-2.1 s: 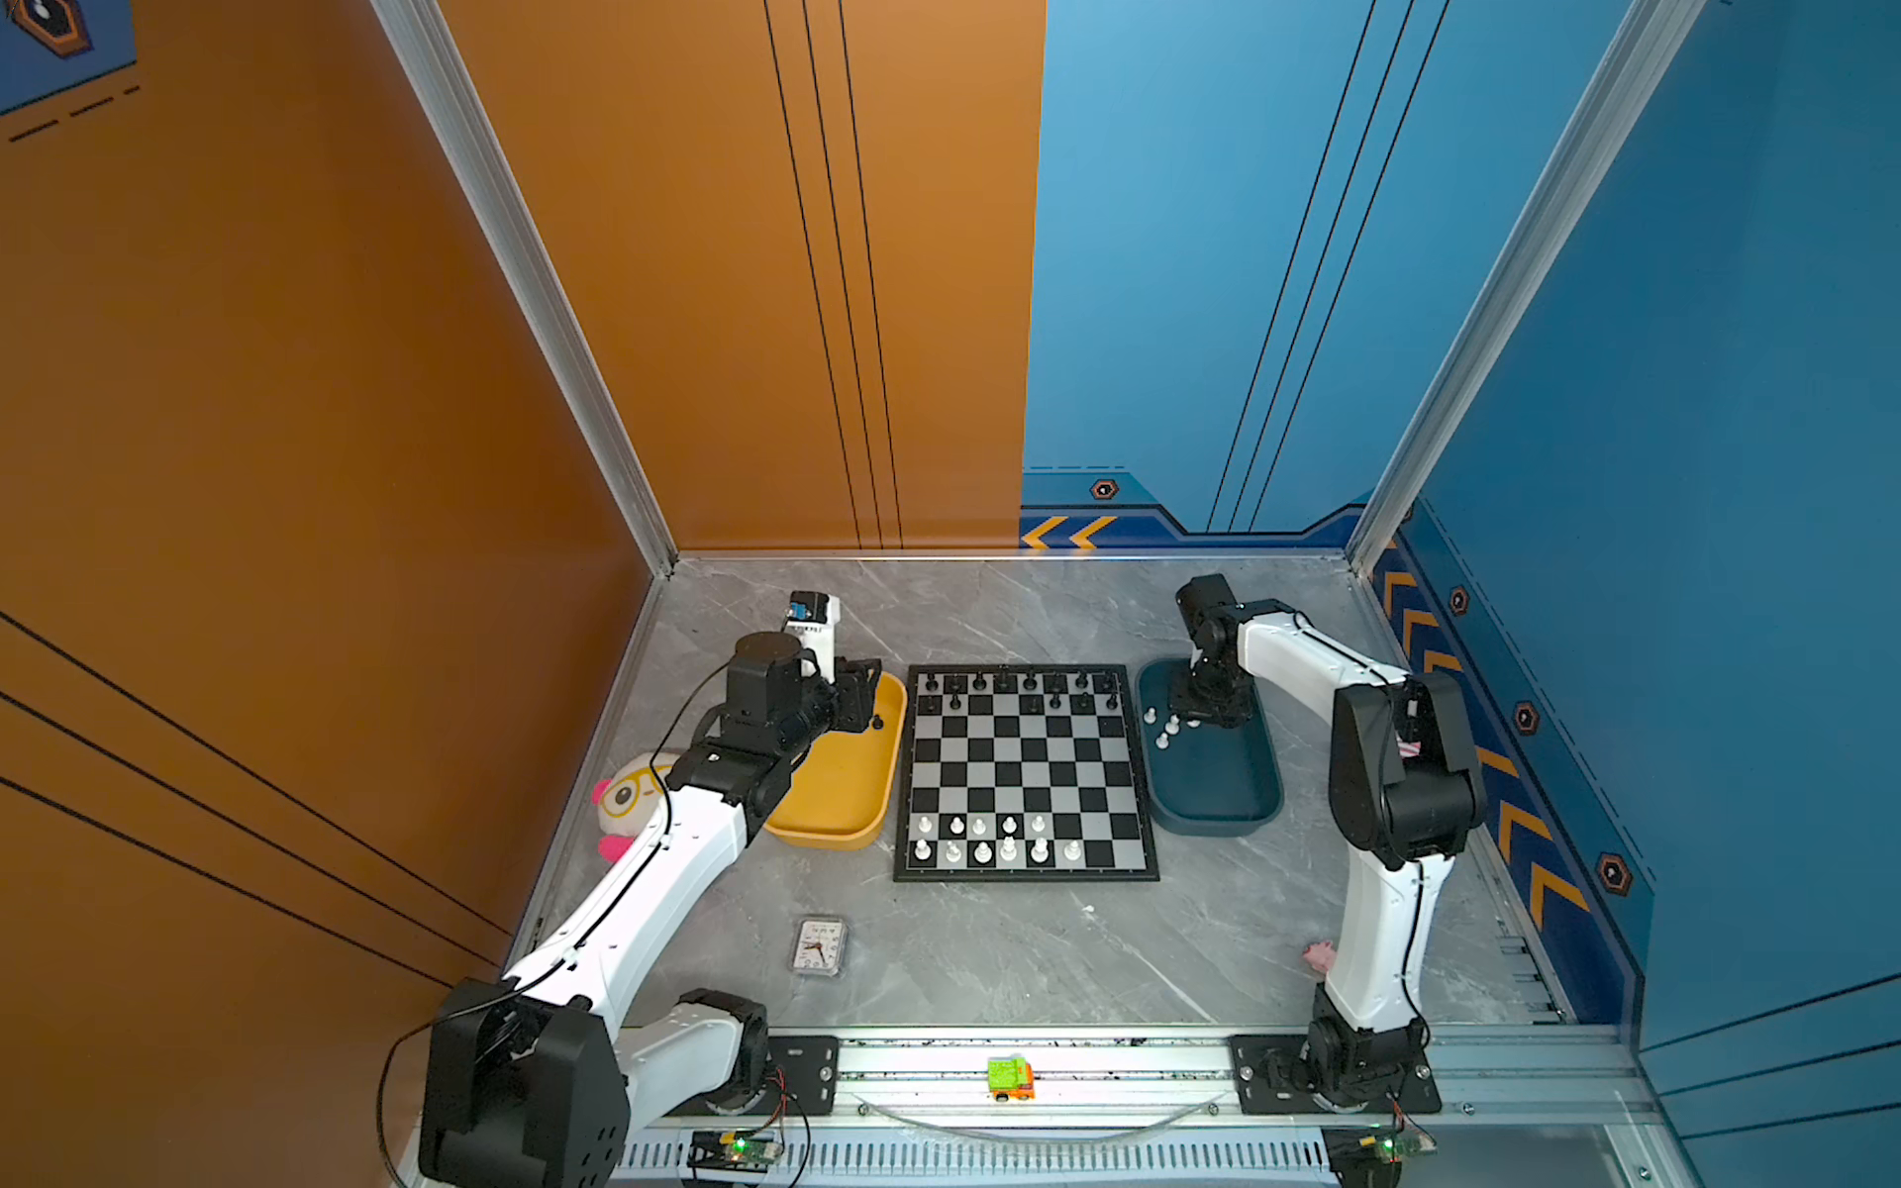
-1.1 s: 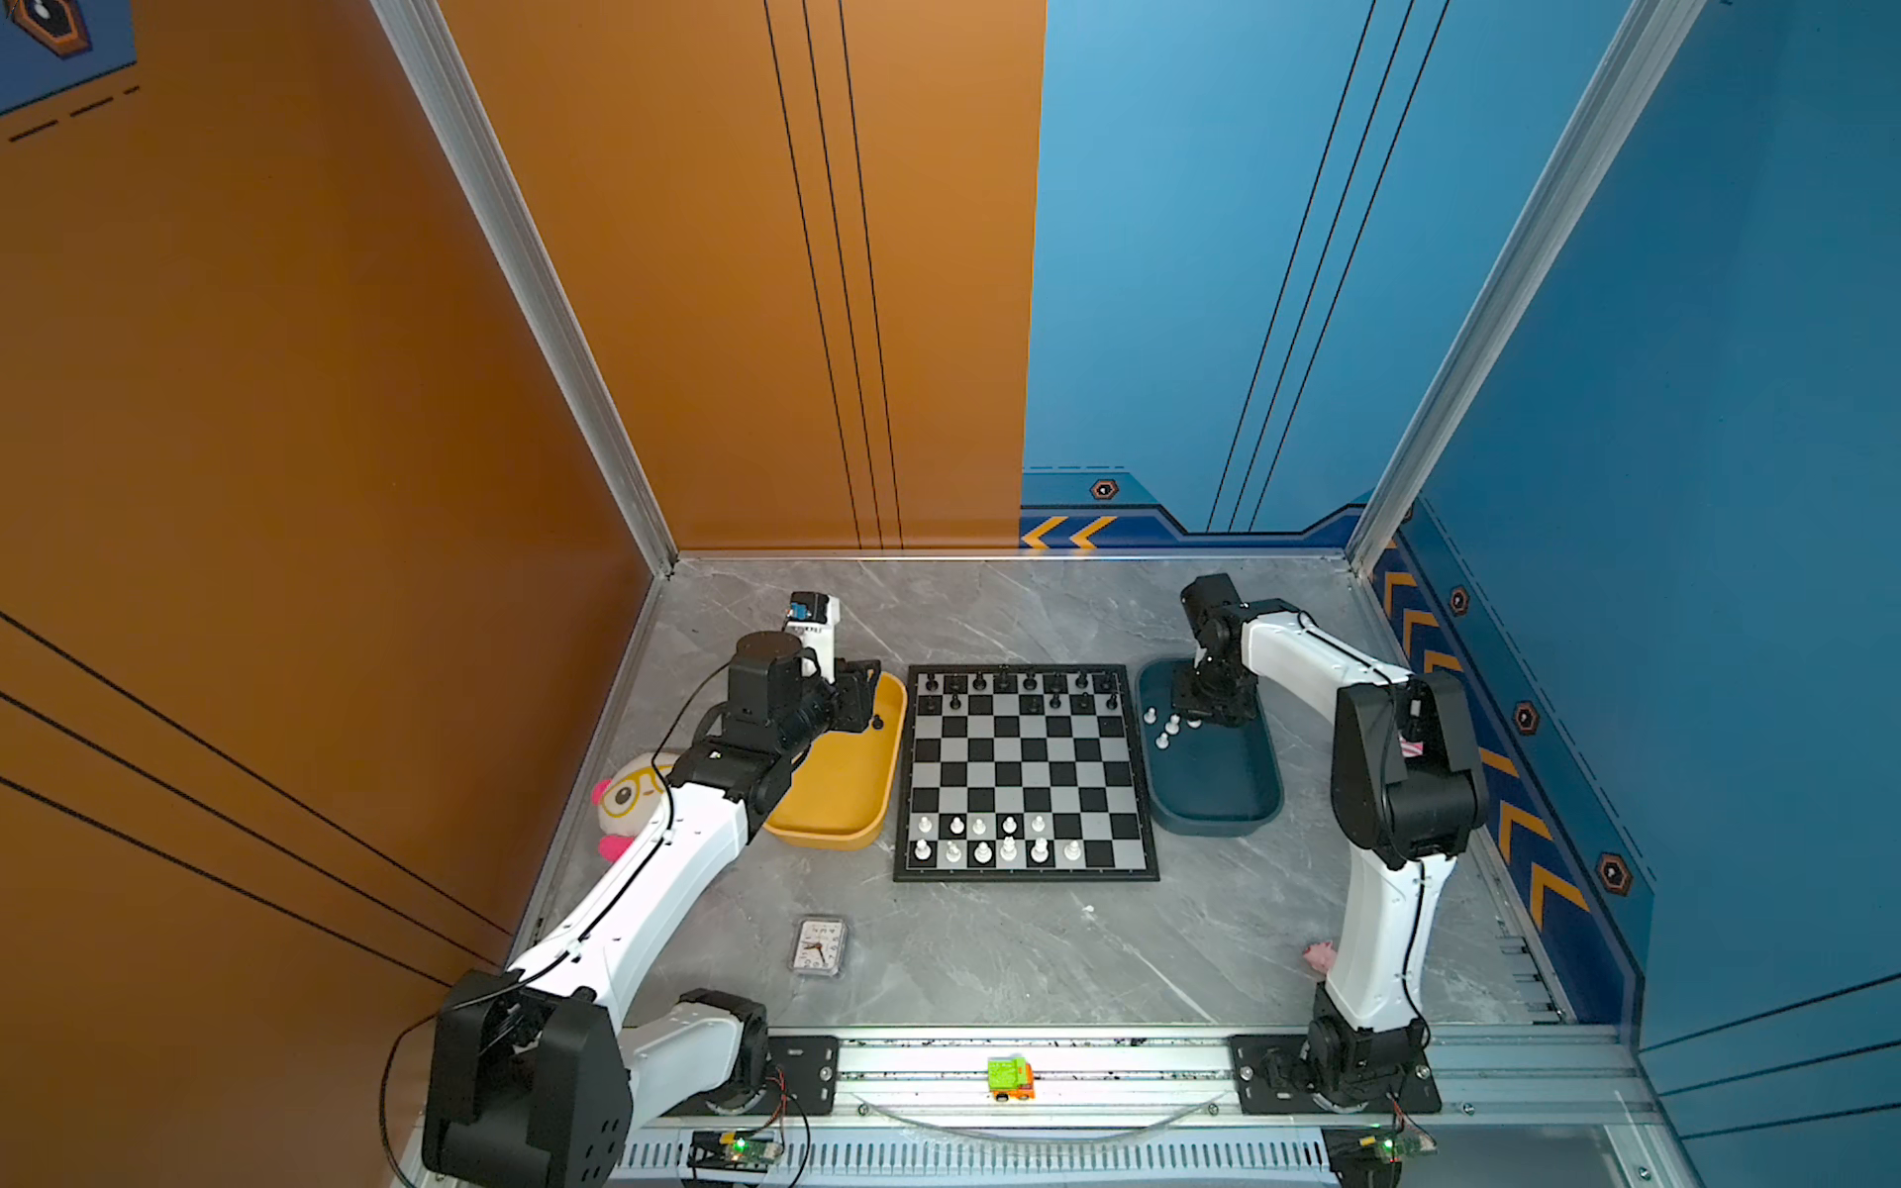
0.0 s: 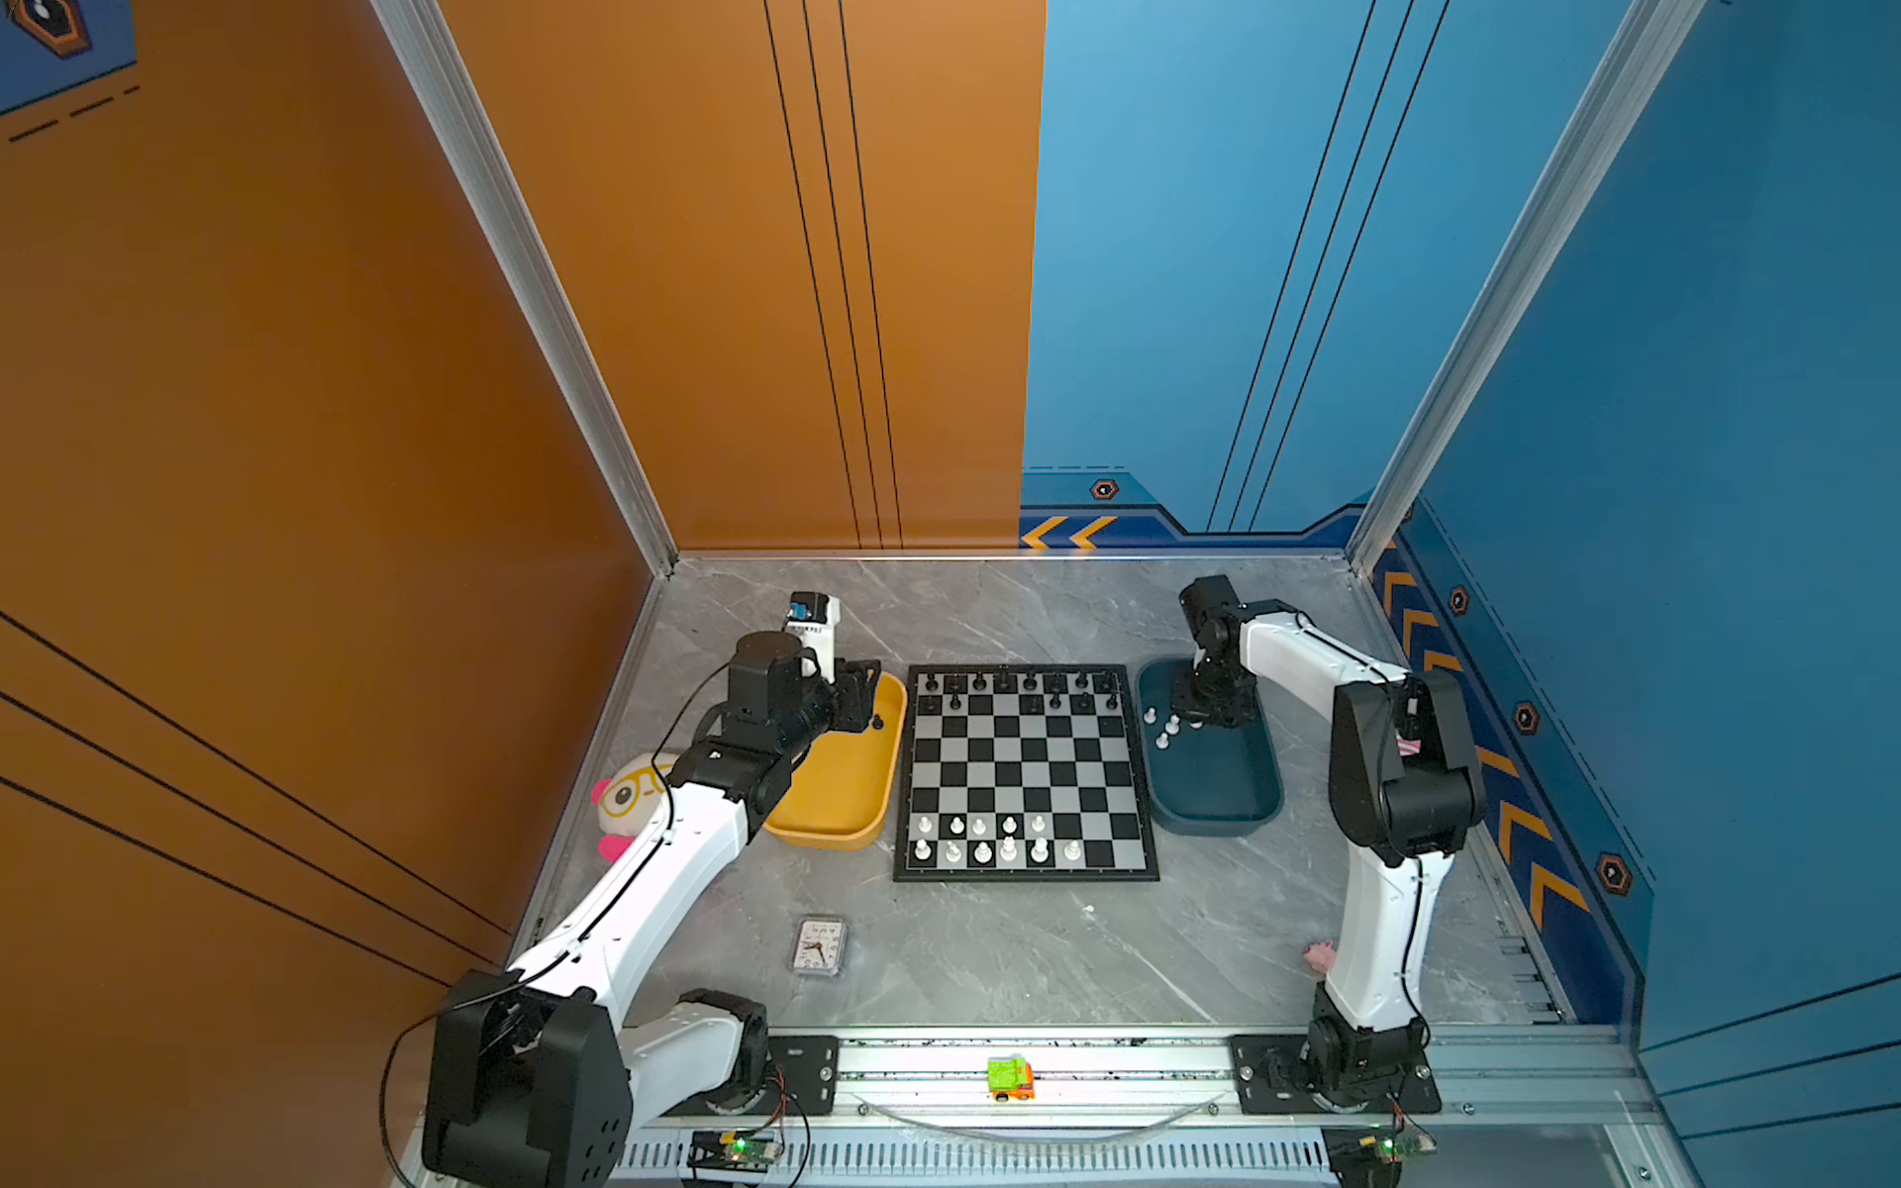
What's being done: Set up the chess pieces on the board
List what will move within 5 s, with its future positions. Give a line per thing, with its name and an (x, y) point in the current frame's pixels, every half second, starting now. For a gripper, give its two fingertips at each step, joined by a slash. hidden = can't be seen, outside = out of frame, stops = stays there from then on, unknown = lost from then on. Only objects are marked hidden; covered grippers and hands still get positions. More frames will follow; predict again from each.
robot's right gripper: (1189, 719)/(1199, 720) (1188, 718)/(1199, 720) (1188, 714)/(1197, 715) (1191, 714)/(1194, 715) (1197, 707)/(1200, 707) (1185, 729)/(1188, 729) (1147, 772)/(1150, 771) (1113, 837)/(1116, 836) (1101, 850)/(1104, 849) stops

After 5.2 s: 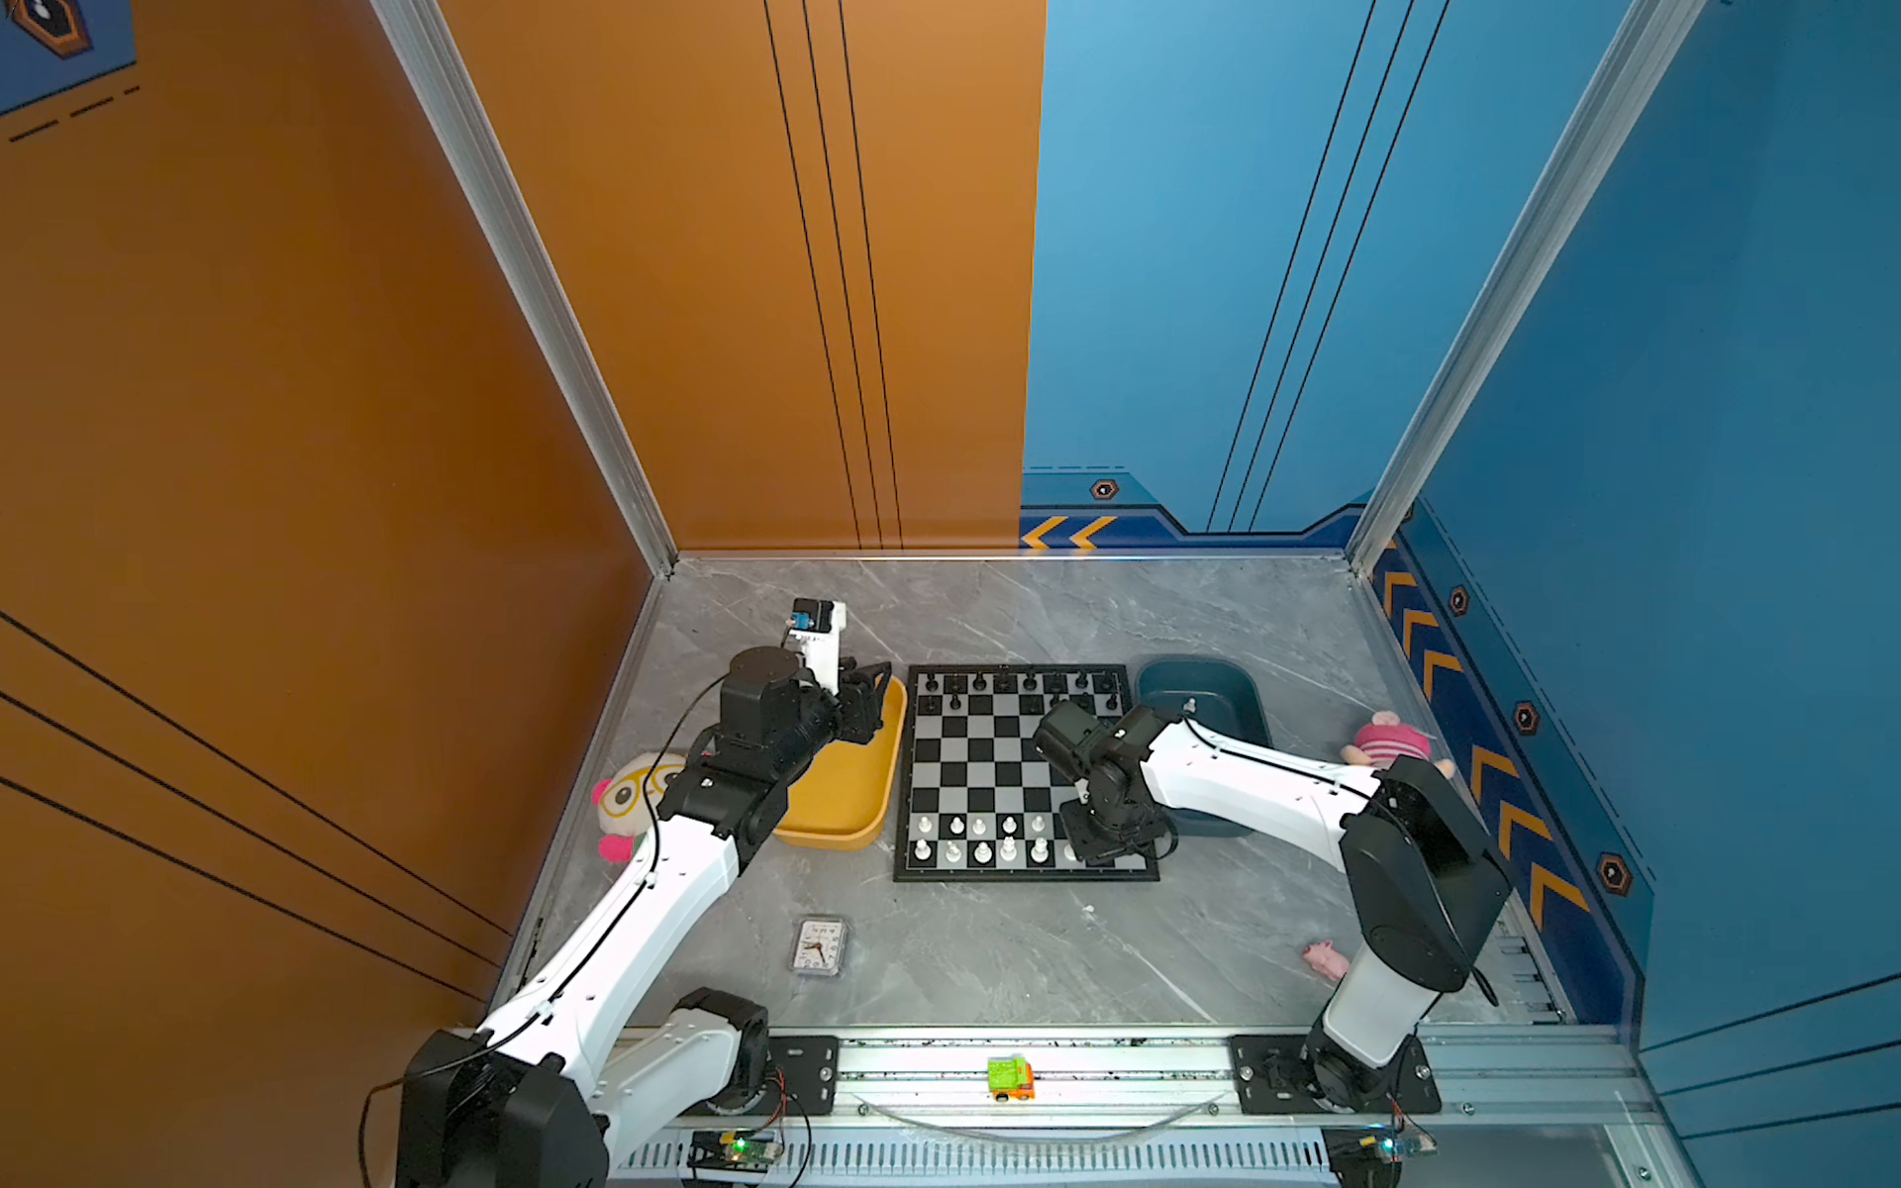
robot's right gripper: (1091, 858)/(1107, 854) (1114, 795)/(1137, 790) (1184, 729)/(1206, 731) (1169, 727)/(1191, 729) (1162, 718)/(1181, 719) (1157, 717)/(1172, 718) (1162, 718)/(1168, 718) (1166, 717)/(1172, 717) (1169, 700)/(1175, 700) (1152, 785)/(1158, 784) (1131, 843)/(1137, 842)

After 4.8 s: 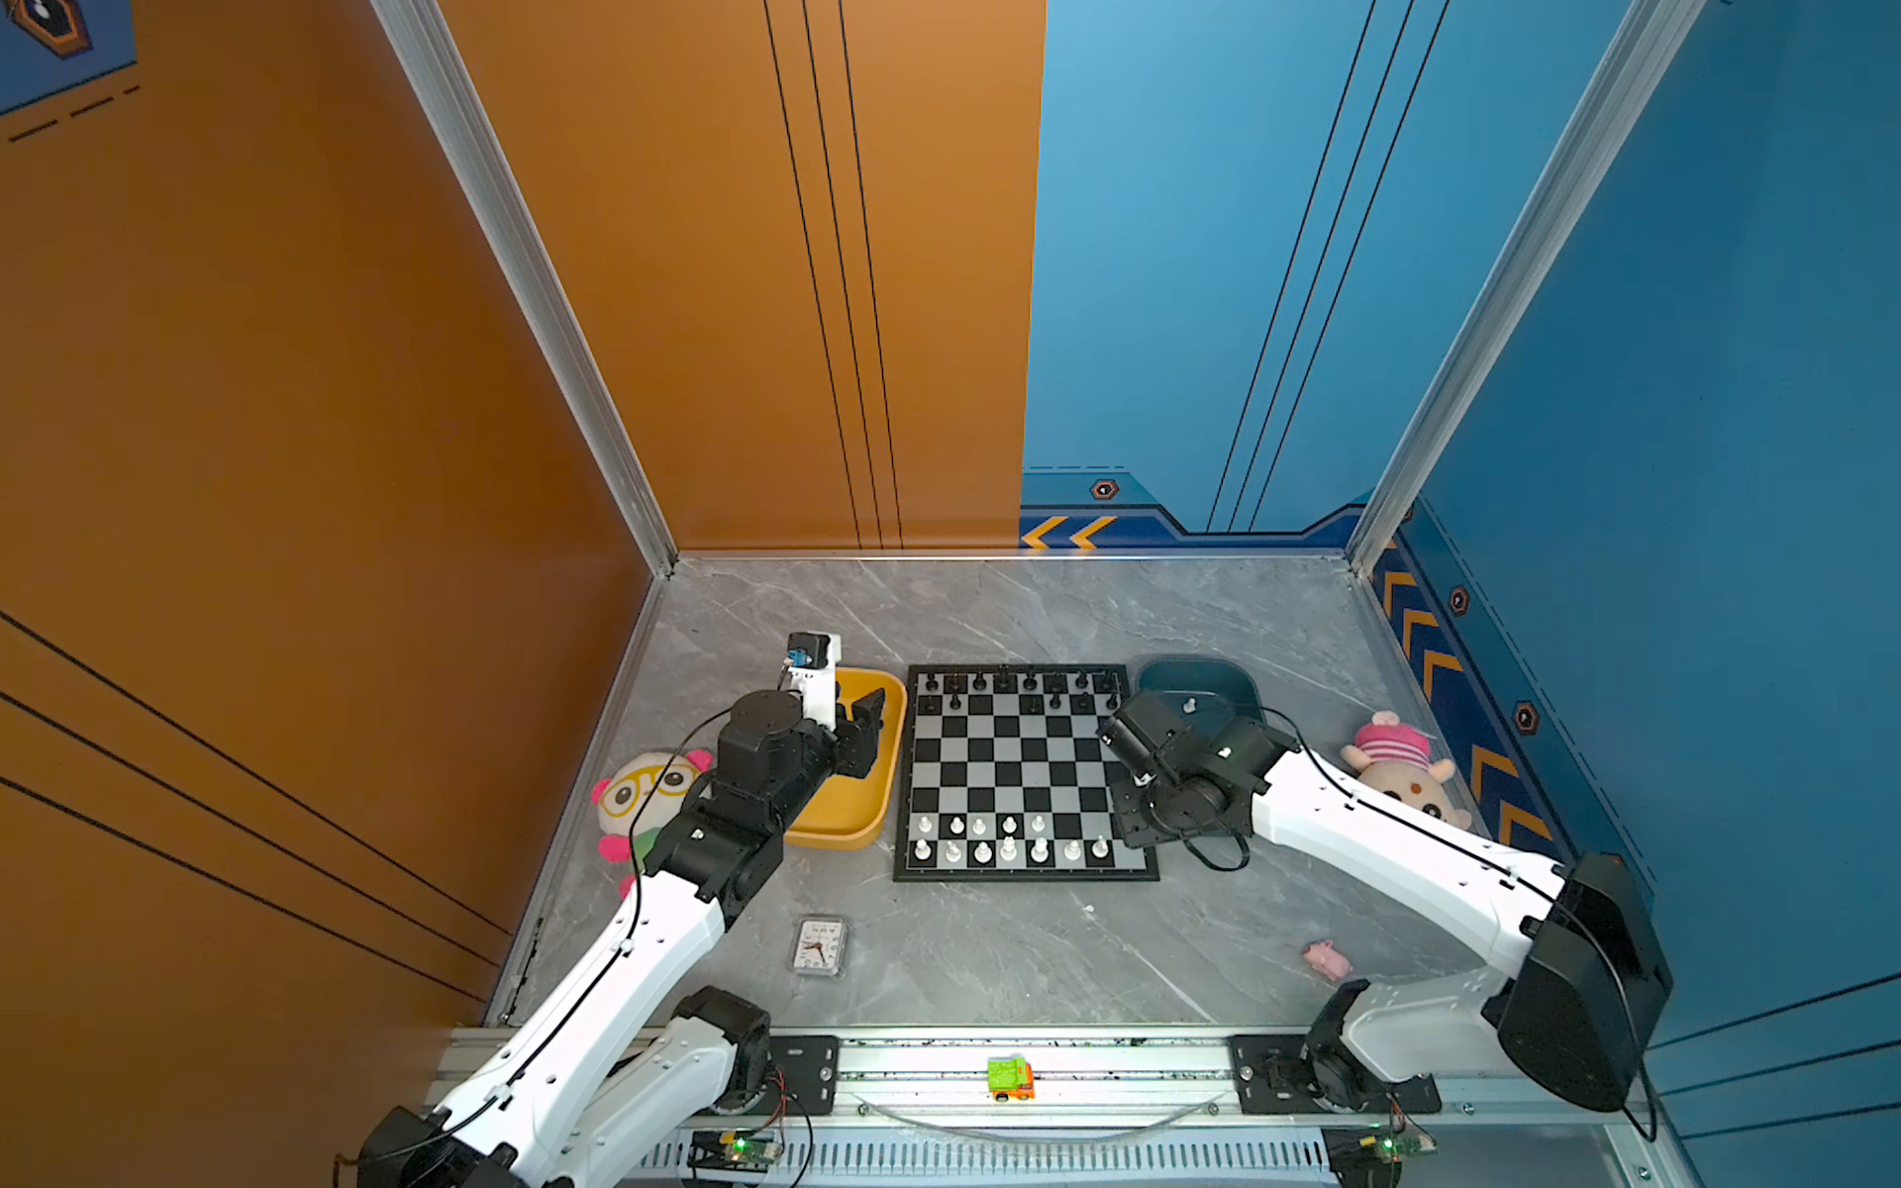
robot's right gripper: (1136, 823)/(1142, 822) (1128, 856)/(1134, 854) (1120, 854)/(1126, 852) (1122, 856)/(1128, 854) (1124, 851)/(1130, 850) (1123, 850)/(1128, 849) (1120, 851)/(1132, 849) (1124, 834)/(1147, 830) (1146, 758)/(1175, 758) (1150, 742)/(1180, 744) (1165, 747)/(1192, 750)

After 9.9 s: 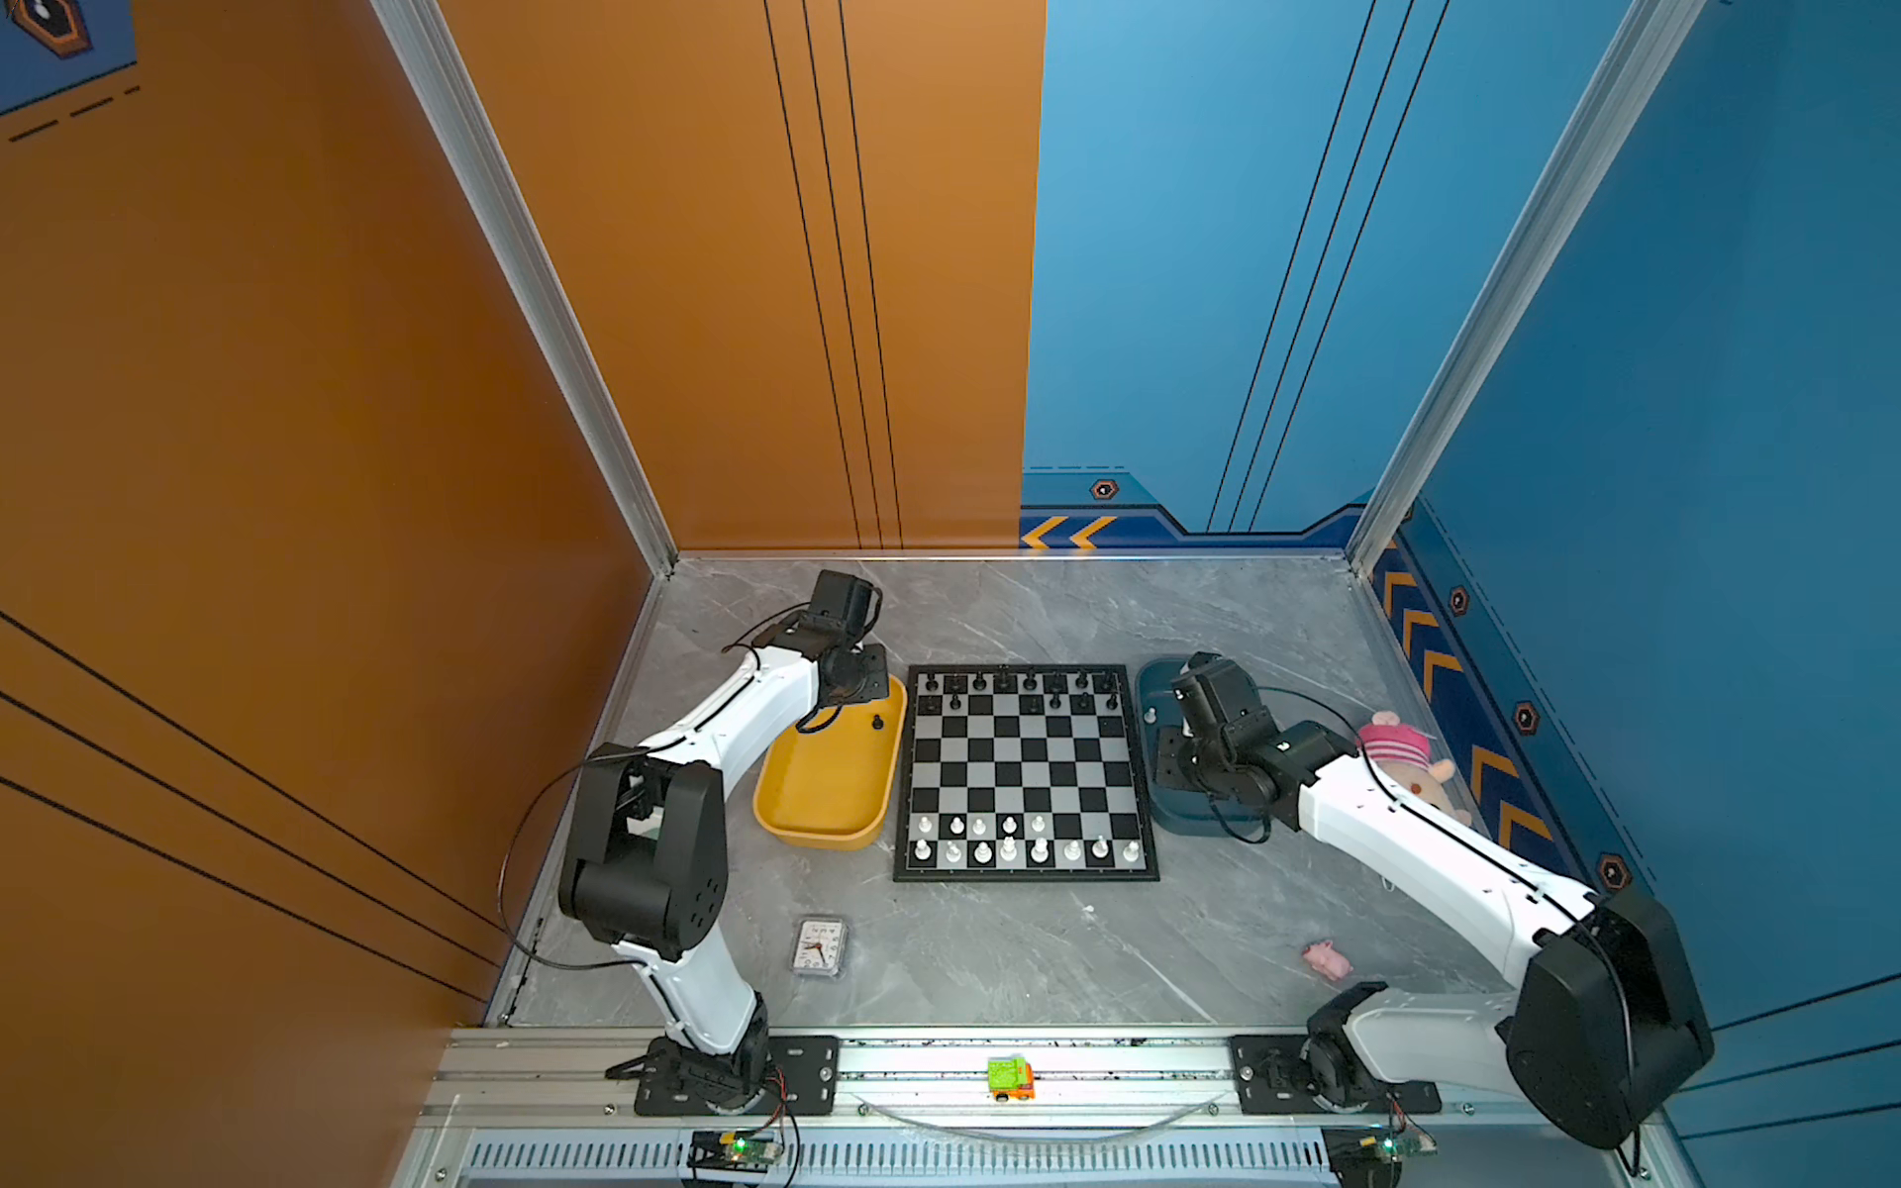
robot's left gripper: (859, 683)/(864, 682) (930, 682)/(936, 682) (970, 700)/(978, 701) stops

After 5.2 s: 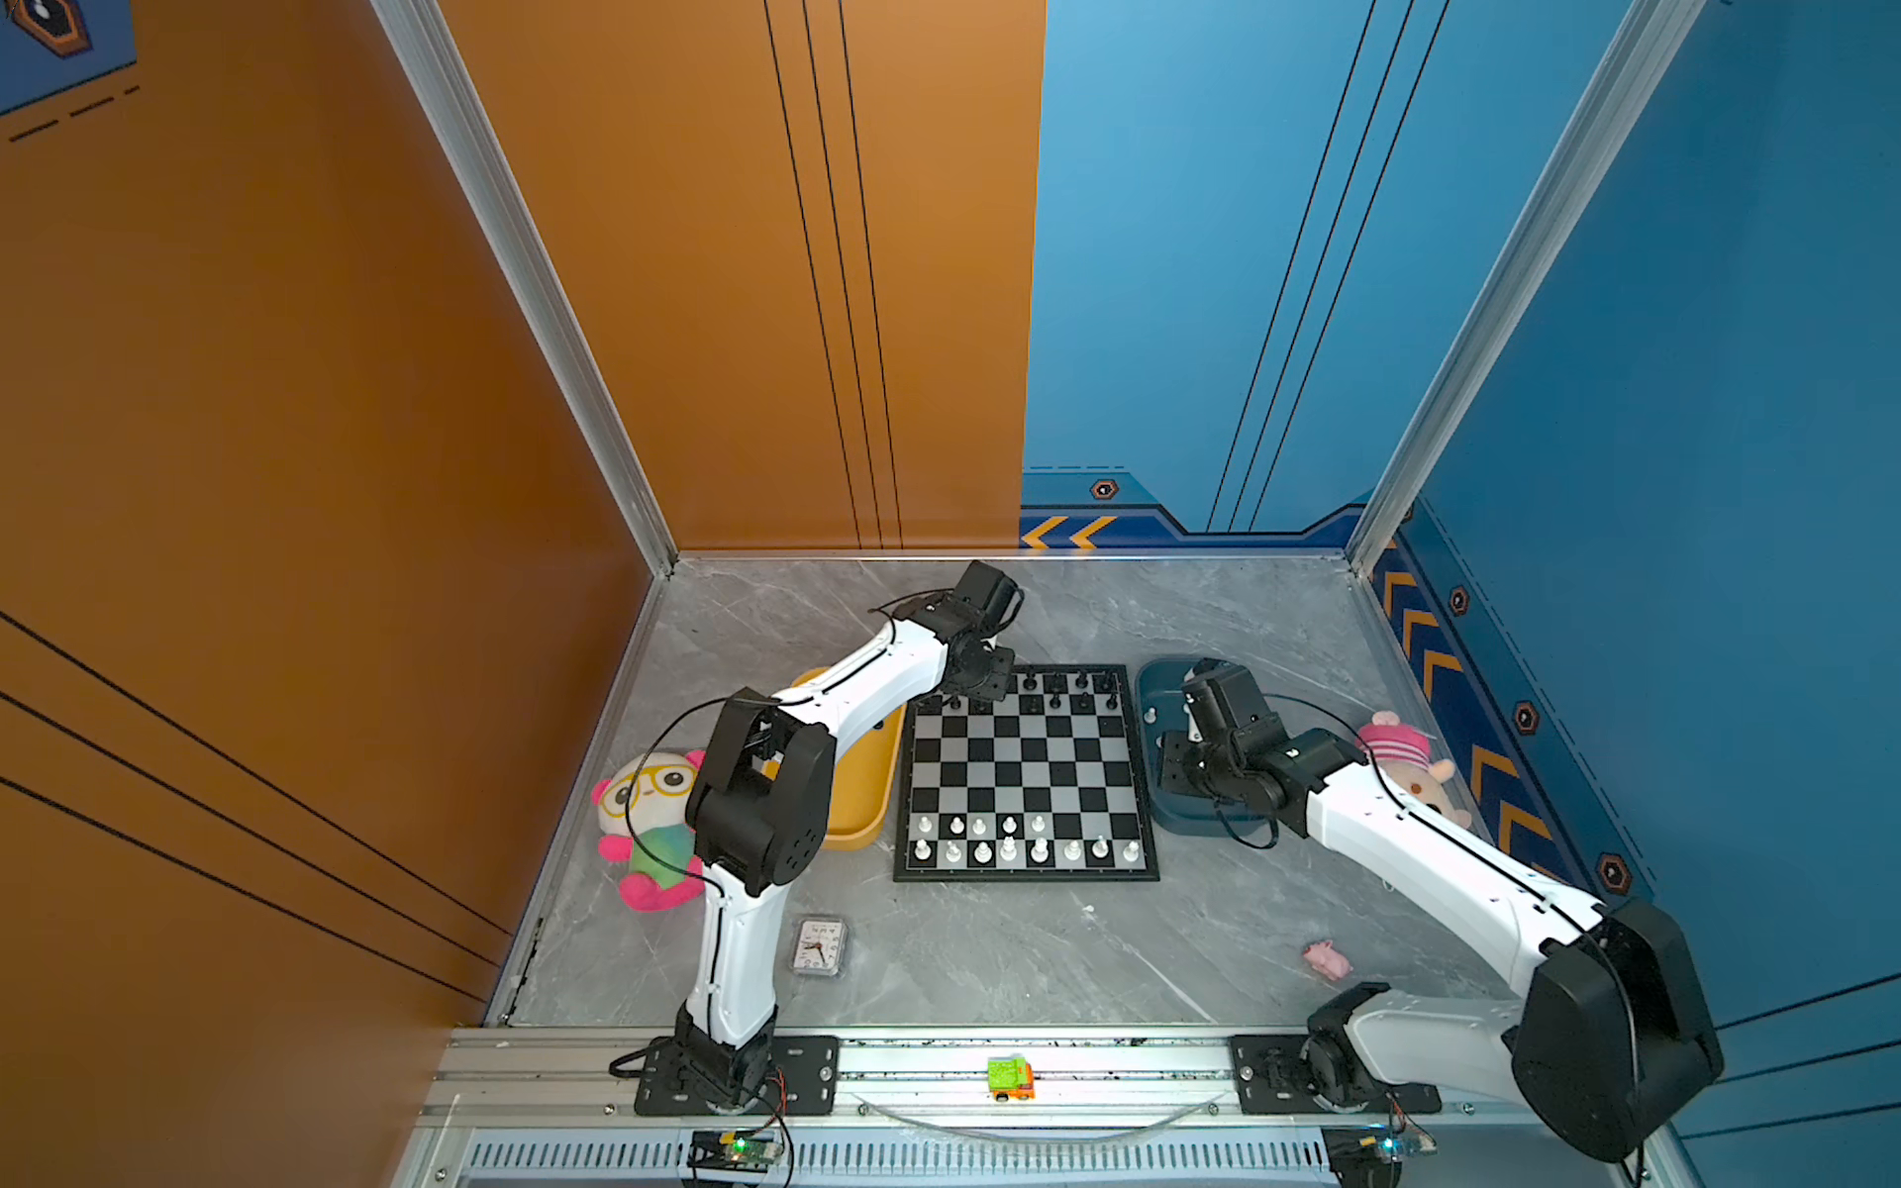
robot's left gripper: (976, 679)/(993, 682) (929, 652)/(954, 655) (844, 694)/(868, 692) (854, 718)/(876, 715) (864, 711)/(882, 709) (868, 718)/(882, 716) (873, 717)/(880, 716) (876, 715)/(880, 714) (879, 698)/(882, 698) (903, 675)/(907, 675) (965, 669)/(969, 670)

